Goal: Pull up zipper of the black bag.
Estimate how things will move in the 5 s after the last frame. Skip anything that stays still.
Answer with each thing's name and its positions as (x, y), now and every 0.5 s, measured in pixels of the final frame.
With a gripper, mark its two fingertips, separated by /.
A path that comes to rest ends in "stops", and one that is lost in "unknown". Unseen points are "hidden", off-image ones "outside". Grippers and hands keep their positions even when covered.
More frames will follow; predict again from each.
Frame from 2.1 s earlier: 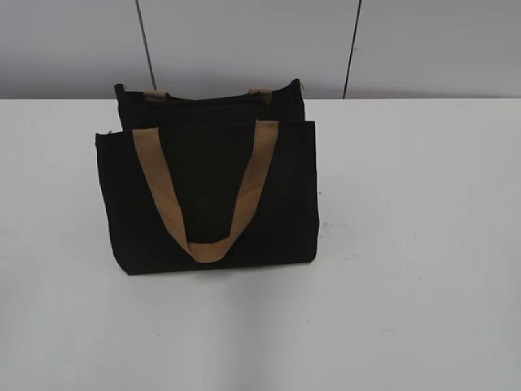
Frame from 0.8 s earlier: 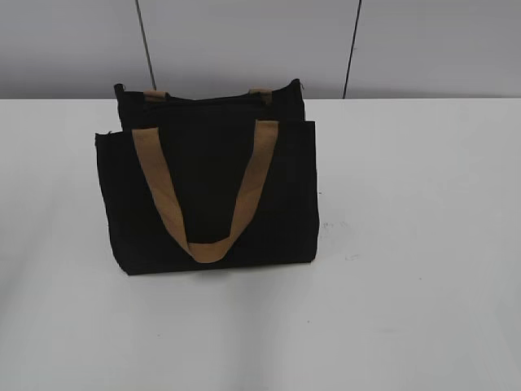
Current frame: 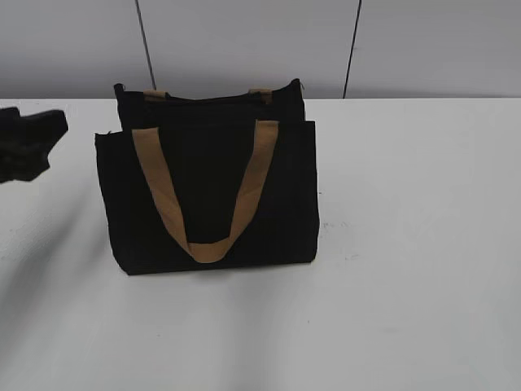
robot's left gripper: (21, 115)/(61, 121) (30, 187)/(68, 196) (56, 200)/(91, 214) (76, 217)/(107, 231) (86, 196)/(115, 207) (113, 190)/(138, 199) (123, 188)/(144, 196) (137, 197)/(140, 199) (132, 198)/(144, 203) (132, 204)/(147, 209) (140, 213)/(142, 214)

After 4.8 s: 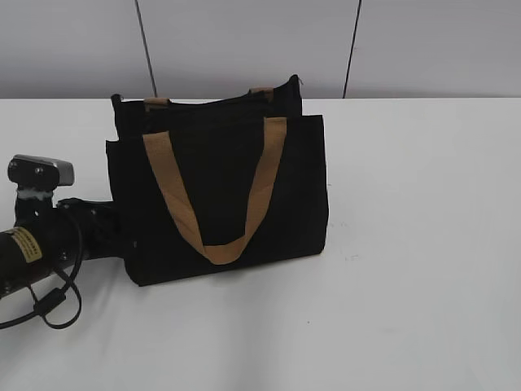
robot's left gripper: (136, 207)/(146, 210) (137, 200)/(138, 200) (85, 128)/(86, 129) (54, 89)/(56, 90) (48, 85)/(49, 86) (51, 88)/(53, 89) stops
robot's right gripper: outside outside outside outside outside outside (403, 163)/(428, 127) (196, 182)/(214, 143) (94, 173)/(114, 145) (99, 158)/(120, 137) (87, 138)/(101, 126)

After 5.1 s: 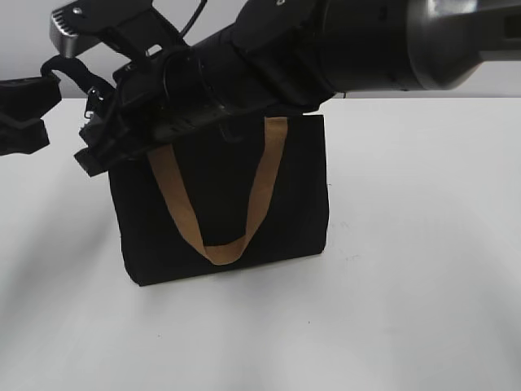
black tote bag with tan handles: (217, 183) (217, 183) (217, 183) (217, 183) (217, 183) (217, 183) (217, 184) (225, 179) stops
robot's left gripper: (51, 91)/(53, 91) (52, 99)/(53, 99) (39, 126)/(41, 126) (39, 136)/(40, 137) (36, 151)/(38, 151) (32, 169)/(34, 169) (21, 181)/(23, 182) (18, 185)/(18, 185) (19, 182)/(19, 182) (30, 133)/(62, 145) (79, 158)/(105, 172)
robot's right gripper: (90, 136)/(99, 129) (86, 110)/(86, 110) (112, 103)/(112, 103) (137, 96)/(137, 96) (144, 103)/(144, 103) (155, 110)/(155, 110) (159, 112)/(159, 112) (212, 100)/(212, 100) (223, 105)/(223, 105) (211, 101)/(211, 101) (210, 103)/(210, 103)

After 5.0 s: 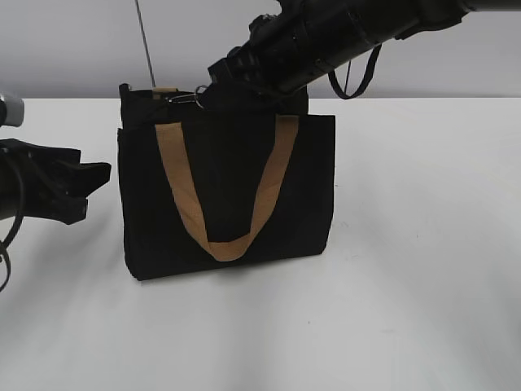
robot's left gripper: (79, 158)/(105, 172) (102, 164)/(124, 181) (121, 154)/(138, 166) (118, 155)/(119, 156) (75, 123)/(76, 123) (52, 122)/(53, 122) (46, 128)/(47, 129) (43, 131)/(44, 131) (14, 150)/(34, 153) outside/(7, 154) outside
robot's right gripper: (210, 103)/(210, 103) (210, 104)/(210, 104) (209, 108)/(209, 108) (208, 108)/(208, 108) (202, 107)/(202, 107) (201, 105)/(201, 105) (240, 93)/(240, 93) (299, 95)/(299, 95) (300, 87)/(316, 87) (354, 82)/(379, 78) (450, 117)/(479, 102)

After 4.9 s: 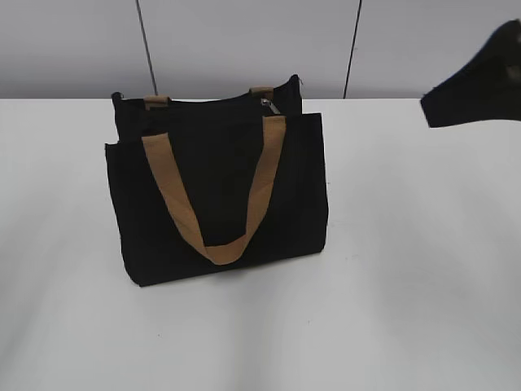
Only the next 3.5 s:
robot's right gripper: (428, 111)/(456, 99) outside outside stops

